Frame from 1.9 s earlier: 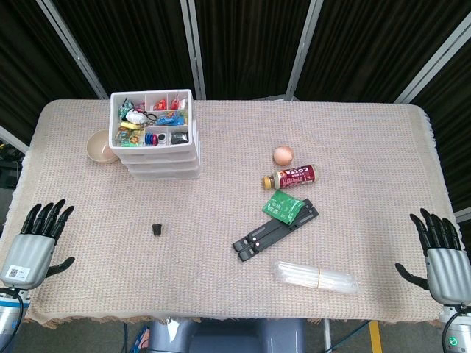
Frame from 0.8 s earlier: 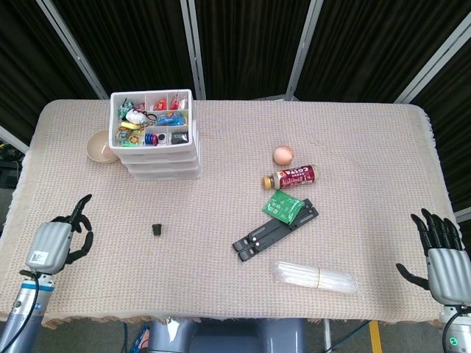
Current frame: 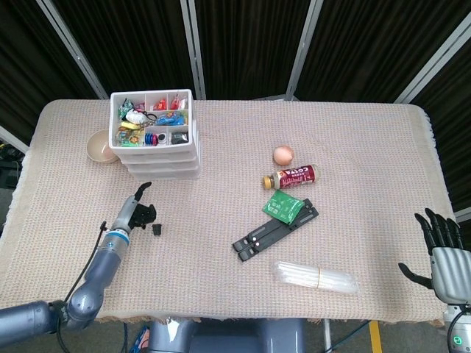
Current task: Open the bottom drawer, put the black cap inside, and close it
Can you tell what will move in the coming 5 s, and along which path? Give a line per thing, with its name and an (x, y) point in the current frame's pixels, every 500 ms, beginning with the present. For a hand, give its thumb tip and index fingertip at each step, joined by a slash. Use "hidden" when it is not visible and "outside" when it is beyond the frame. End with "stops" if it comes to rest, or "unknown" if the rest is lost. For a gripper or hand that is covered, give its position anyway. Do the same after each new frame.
left robot hand: (152, 205)/(151, 183) (170, 201)/(168, 182) (175, 198)/(172, 179) (177, 195)/(174, 177) (180, 196)/(176, 178) (176, 195)/(171, 177) (180, 196)/(179, 180) (180, 201)/(185, 189) (180, 206)/(188, 190) (163, 198)/(172, 176) (154, 197)/(161, 178)

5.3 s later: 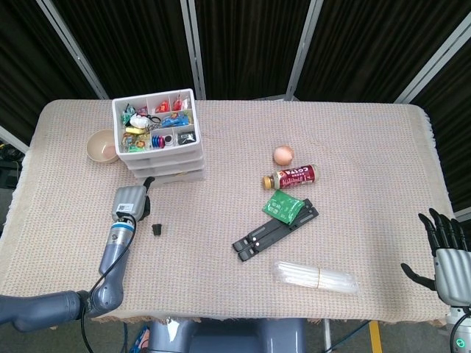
clear plastic bottom drawer: (170, 165) (170, 166) (170, 176) (170, 186) (171, 190) stops
left robot hand: (148, 197)/(154, 179) (145, 196)/(151, 179) (143, 198)/(149, 190) (144, 207)/(149, 194) (146, 221)/(150, 188) (149, 234)/(158, 203) (141, 249)/(150, 225) (143, 241)/(152, 221) (150, 239)/(159, 221) (152, 237)/(161, 222) (156, 234)/(162, 223)

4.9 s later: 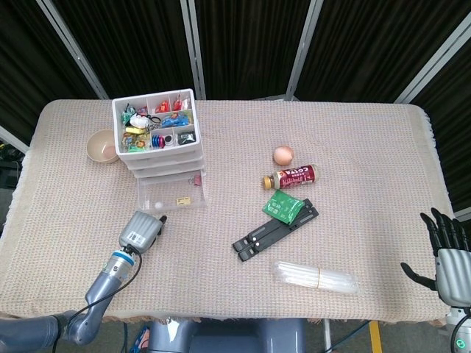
small black cap: (158, 229) (159, 229) (164, 219) (167, 201) (170, 195) (176, 192) (172, 194) (171, 194) (171, 194) (175, 191) (172, 186)
left robot hand: (156, 235)/(163, 223) (157, 233)/(163, 223) (162, 224)/(168, 213) (163, 208)/(169, 195) (161, 205)/(169, 190) (168, 225)/(166, 204) (164, 236)/(164, 214) (168, 232)/(168, 207) (173, 231)/(174, 208) (173, 233)/(174, 210) (169, 223)/(168, 199)

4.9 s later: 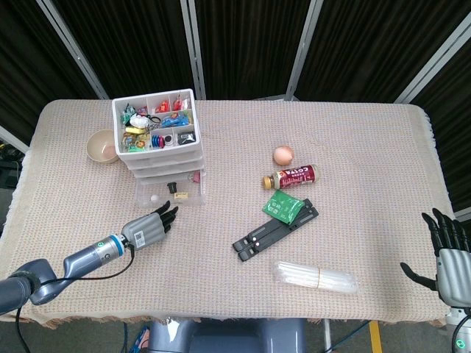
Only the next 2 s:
small black cap: (172, 188) (171, 178) (174, 174) hidden hidden
clear plastic bottom drawer: (169, 185) (169, 175) (169, 167) (169, 162) (169, 162)
left robot hand: (169, 225)/(169, 201) (167, 215)/(164, 191) (164, 206)/(159, 182) (165, 203)/(157, 180) (167, 209)/(159, 186)

